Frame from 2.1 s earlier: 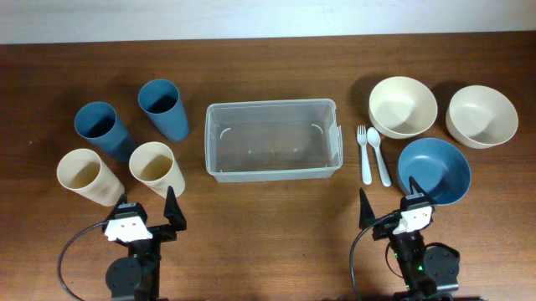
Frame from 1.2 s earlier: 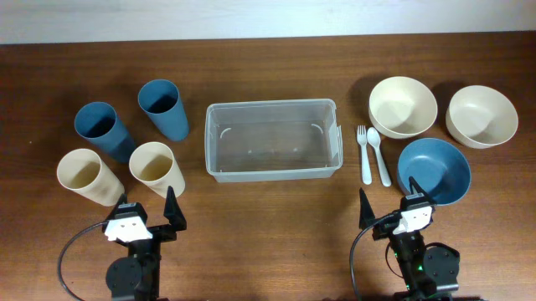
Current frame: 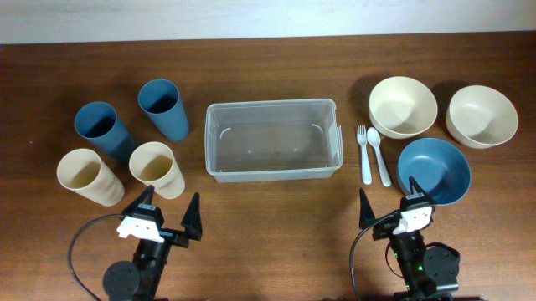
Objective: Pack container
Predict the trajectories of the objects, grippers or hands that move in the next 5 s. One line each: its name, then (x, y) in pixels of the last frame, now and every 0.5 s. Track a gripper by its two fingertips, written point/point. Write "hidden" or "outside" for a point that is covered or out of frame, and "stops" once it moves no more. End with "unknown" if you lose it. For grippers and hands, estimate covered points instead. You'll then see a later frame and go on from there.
robot's left gripper: (154, 185)/(197, 193) (143, 147)/(192, 156) (149, 135)/(197, 142) (158, 128)/(202, 133) (140, 134)/(189, 133) (156, 148)/(201, 148) (151, 158)/(195, 155) (167, 165)/(182, 163) (175, 169)/(175, 169) (201, 136)/(201, 136) (231, 116)/(231, 116)

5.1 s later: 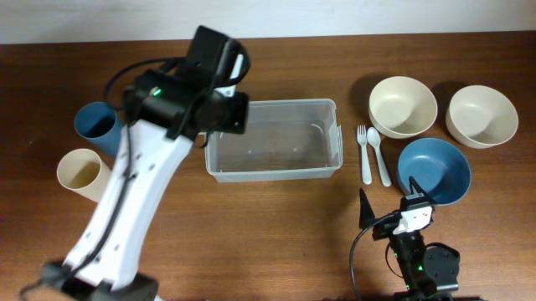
robot's left gripper: (235, 113)/(235, 113) (242, 119)/(242, 119) (243, 123)/(243, 123) (243, 121)/(247, 122) (241, 121)/(249, 122) (232, 103)/(249, 106) (179, 105)/(201, 104) (116, 170)/(151, 161) (87, 178)/(119, 159) (92, 169)/(121, 152) (108, 169)/(115, 165)

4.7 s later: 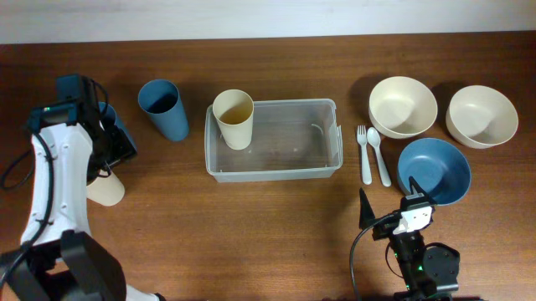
cream cup: (90, 176) (97, 185) (109, 193) (169, 101) (202, 74) (210, 65) (220, 92) (226, 100) (231, 108) (232, 112) (231, 115)
robot's left gripper: (96, 172)/(125, 156) (113, 170)/(113, 170) (125, 175)/(125, 175) (179, 112)/(179, 112) (212, 74)/(212, 74) (226, 79)/(226, 79) (234, 96)/(234, 96) (234, 102)/(234, 102) (245, 104)/(245, 104) (236, 98)/(256, 103) (193, 86)/(217, 89)

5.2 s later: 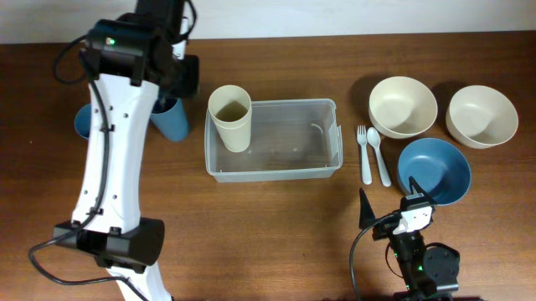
blue cup: (163, 110) (163, 110) (164, 110) (165, 112) (163, 115) (190, 101) (219, 85) (248, 70) hidden hidden hidden
robot's left gripper: (167, 84)/(192, 86) (160, 92)/(179, 92) (164, 94)/(183, 95) (172, 108)/(188, 109) (178, 106)/(178, 106) (170, 91)/(170, 91) (186, 66)/(186, 66) (252, 90)/(252, 90) (279, 146)/(279, 146) (272, 159)/(272, 159) (266, 150)/(266, 150)

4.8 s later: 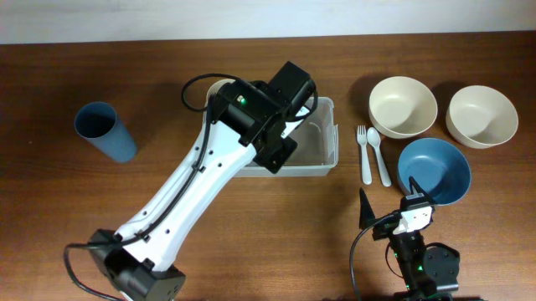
robot's left gripper: (266, 152)/(266, 152) (267, 149)/(267, 149) (263, 150)/(263, 150) (252, 148)/(252, 148) (252, 151)/(252, 151) (249, 149)/(257, 152) (248, 152)/(256, 155) (245, 145)/(258, 150) (199, 113)/(227, 117) (87, 111)/(117, 100) (105, 118)/(132, 110)

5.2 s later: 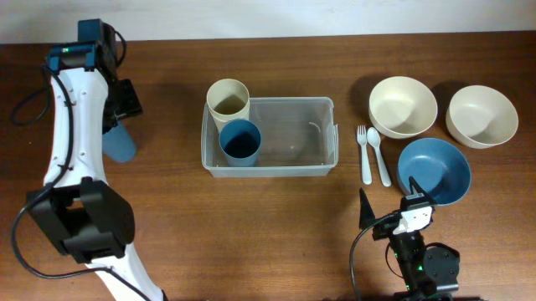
blue cup: (105, 131) (108, 133) (125, 121) (152, 98) (167, 85) hidden hidden hidden (237, 136) stops
robot's left gripper: (102, 121)/(128, 112) (103, 125)/(125, 118) (126, 133)/(127, 133) (136, 89)/(137, 89) (221, 87)/(222, 88) (250, 141)/(251, 142) (255, 133)/(256, 134) (253, 136)/(254, 137) (252, 135)/(256, 138) (254, 133)/(258, 136) (262, 122)/(271, 127)

